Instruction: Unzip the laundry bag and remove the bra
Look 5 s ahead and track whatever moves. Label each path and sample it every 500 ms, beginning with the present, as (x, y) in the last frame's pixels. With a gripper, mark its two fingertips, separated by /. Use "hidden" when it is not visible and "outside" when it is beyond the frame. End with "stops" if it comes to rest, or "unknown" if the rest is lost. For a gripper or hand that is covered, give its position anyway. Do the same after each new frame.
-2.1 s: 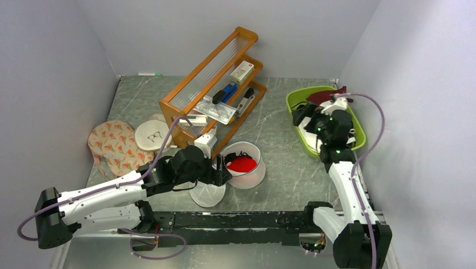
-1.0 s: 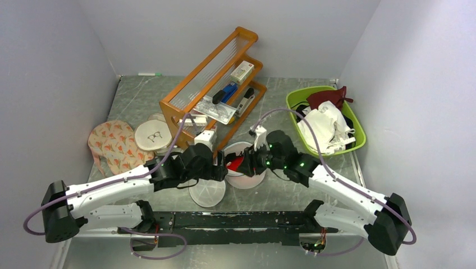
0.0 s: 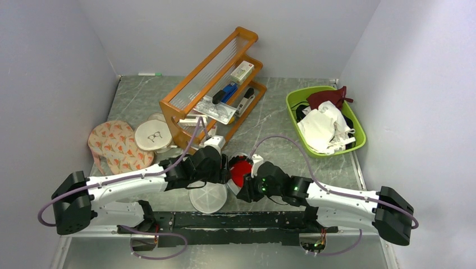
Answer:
robot's left gripper: (220, 173)/(231, 176) (228, 178)/(228, 178) (234, 185)/(234, 185) (234, 185)/(234, 185) (227, 185)/(227, 185) (223, 186)/(223, 186) (227, 183)/(227, 183) (226, 183)/(226, 183) (224, 183)/(224, 183) (223, 180)/(223, 180) (221, 180)/(221, 180)
robot's right gripper: (237, 196)/(241, 194) (240, 184)/(246, 182) (245, 169)/(254, 166) (241, 177)/(248, 173) (234, 182)/(243, 176) (229, 187)/(242, 177) (235, 181)/(242, 176) (238, 178)/(243, 175) (236, 176)/(238, 174) (234, 176)/(234, 176) (237, 173)/(238, 173)

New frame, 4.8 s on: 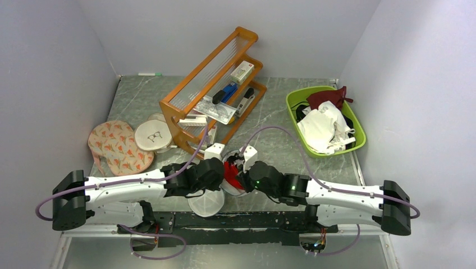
red bra with black straps: (236, 171) (236, 166) (242, 152) (259, 139) (286, 124) (296, 115) (306, 107) (307, 95) (309, 87) (315, 99) (313, 112)
robot's left gripper: (221, 180)/(221, 180) (221, 181)/(221, 181) (222, 182)/(222, 182) (222, 178)/(226, 180) (214, 171)/(229, 176) (208, 165)/(224, 170) (201, 163)/(218, 169) (197, 164)/(214, 169) stops
robot's right gripper: (235, 176)/(236, 176) (240, 168)/(241, 168) (241, 150)/(241, 150) (257, 136)/(258, 136) (286, 122)/(286, 122) (300, 116)/(301, 117) (317, 84)/(318, 84) (331, 79)/(332, 79) (314, 56)/(315, 56) (320, 102)/(321, 102) (332, 112)/(333, 113)

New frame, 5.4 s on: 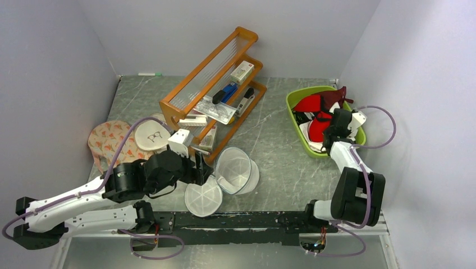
robot's left gripper: (195, 163)/(213, 169) (197, 164)/(215, 170) (206, 156)/(226, 164) (218, 100)/(240, 112) (170, 62)/(195, 64) (148, 69)/(174, 69) (138, 70)/(164, 68) stops
robot's right gripper: (333, 133)/(333, 133) (333, 124)/(342, 135) (314, 109)/(329, 118) (254, 121)/(271, 116) (210, 171)/(224, 154) (194, 199)/(200, 190) (184, 207)/(189, 200) (183, 205)/(188, 200) (185, 202)/(186, 201) (181, 185)/(181, 185) (198, 169)/(198, 169)

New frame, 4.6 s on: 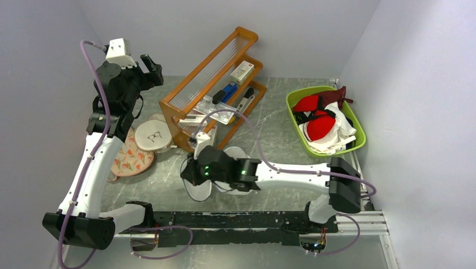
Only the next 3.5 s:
white mesh laundry bag: (222, 174) (231, 171) (235, 169) (235, 171) stops
robot's left gripper: (138, 70)/(160, 66) (139, 70)/(161, 66) (141, 70)/(163, 67) (142, 70)/(164, 67) (143, 70)/(164, 67) (145, 70)/(167, 68) (167, 70)/(188, 74) (170, 59)/(194, 71)
robot's right gripper: (181, 175)/(182, 175) (207, 159)/(207, 159) (241, 151)/(241, 151) (251, 166)/(251, 166) (254, 176)/(254, 176) (253, 161)/(258, 162) (260, 131)/(280, 131) (316, 89)/(347, 91)

